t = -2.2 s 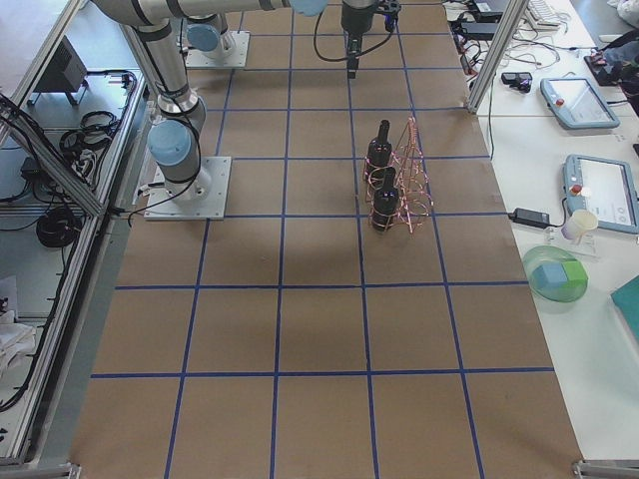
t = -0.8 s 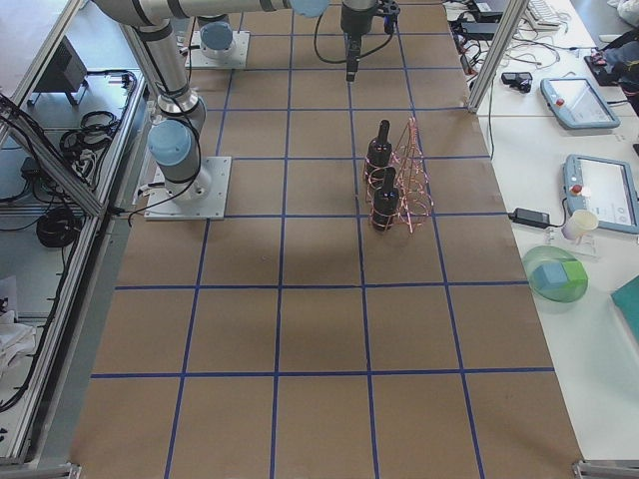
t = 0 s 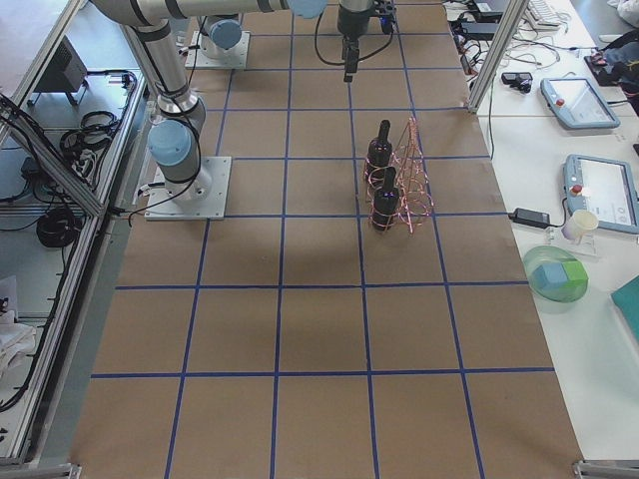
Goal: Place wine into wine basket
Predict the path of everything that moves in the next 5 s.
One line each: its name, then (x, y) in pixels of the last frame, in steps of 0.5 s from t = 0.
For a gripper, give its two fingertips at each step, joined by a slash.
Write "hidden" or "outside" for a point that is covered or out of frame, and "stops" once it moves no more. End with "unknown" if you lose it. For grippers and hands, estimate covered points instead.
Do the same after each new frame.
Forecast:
dark wine bottle: hidden hidden hidden hidden hidden hidden hidden (333, 45) (325, 57) (314, 72) (311, 74)
robot's left gripper: outside outside outside outside outside outside outside (343, 5)/(344, 9) (330, 30)/(333, 34) (317, 43)/(320, 48) (313, 45)/(315, 51)

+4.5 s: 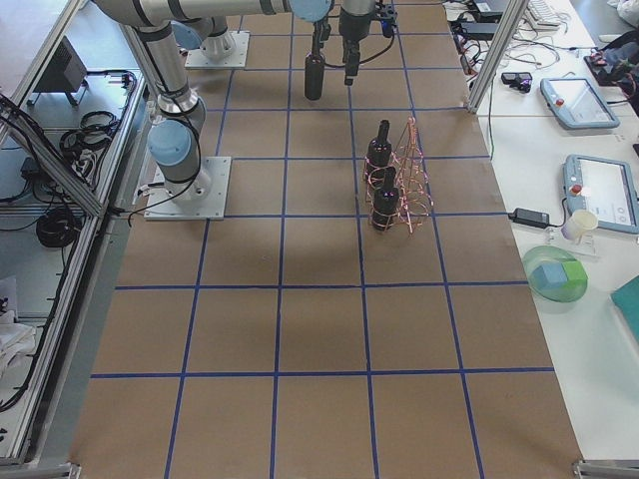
dark wine bottle: (315, 72) (312, 74) (309, 76) (306, 78) stops
robot's left gripper: (318, 43)/(320, 48) (313, 45)/(315, 51) (312, 47)/(314, 53) (309, 49)/(311, 55) (307, 50)/(309, 56) (308, 51)/(310, 57) (308, 50)/(311, 57) (312, 42)/(317, 52) (335, 2)/(338, 14) outside outside
robot's right gripper: (346, 63)/(348, 84) (345, 66)/(346, 86) (345, 67)/(346, 87) (344, 67)/(346, 87) (345, 68)/(346, 88) (345, 69)/(346, 89) (345, 69)/(347, 89) (344, 68)/(346, 88) (345, 69)/(347, 89) (341, 45)/(343, 64) (326, 18)/(329, 35)

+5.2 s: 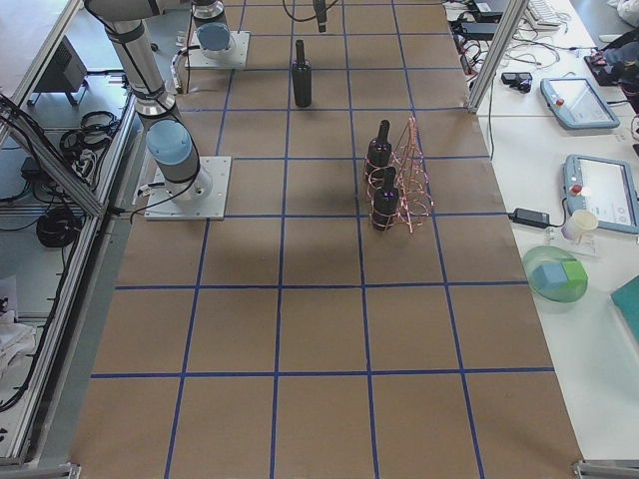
dark wine bottle: (302, 79) (302, 79) (302, 79) (302, 79) (302, 79) (302, 79) (302, 79) (303, 78) (306, 77) (314, 83) (326, 93)
robot's right gripper: (320, 15)/(323, 32) (308, 23)/(310, 39) (302, 35)/(305, 50) (302, 42)/(304, 57) (302, 46)/(305, 60) (302, 49)/(304, 61) (302, 53)/(303, 59) (302, 52)/(303, 58) (305, 50)/(307, 56) (318, 54)/(321, 60) (333, 64)/(336, 69)

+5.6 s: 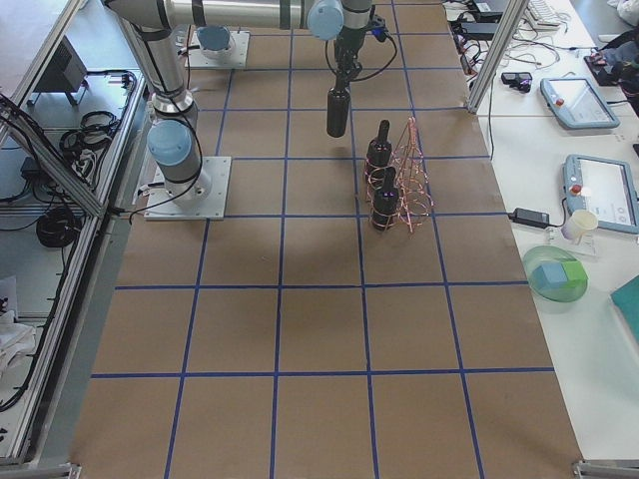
dark wine bottle: (338, 106) (342, 122) (345, 139) (357, 145) (371, 148) (383, 151) (386, 154) (390, 158) (391, 160) (384, 173) (382, 176)
robot's right gripper: (341, 79)/(345, 85) (338, 95)/(343, 102) (345, 110)/(350, 117) (357, 111)/(364, 118) (375, 114)/(381, 121) (386, 117)/(393, 125) (394, 121)/(400, 129) (396, 127)/(402, 134) (396, 129)/(402, 137) (396, 130)/(396, 131) (393, 127)/(393, 127)

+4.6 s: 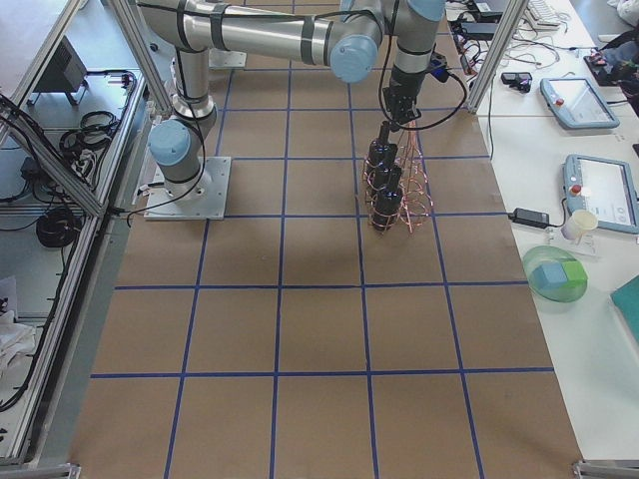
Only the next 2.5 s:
robot's right gripper: (395, 129)/(395, 129) (391, 124)/(391, 124) (370, 91)/(376, 104) (359, 50)/(363, 70) (353, 44)/(356, 64) (353, 43)/(357, 63)

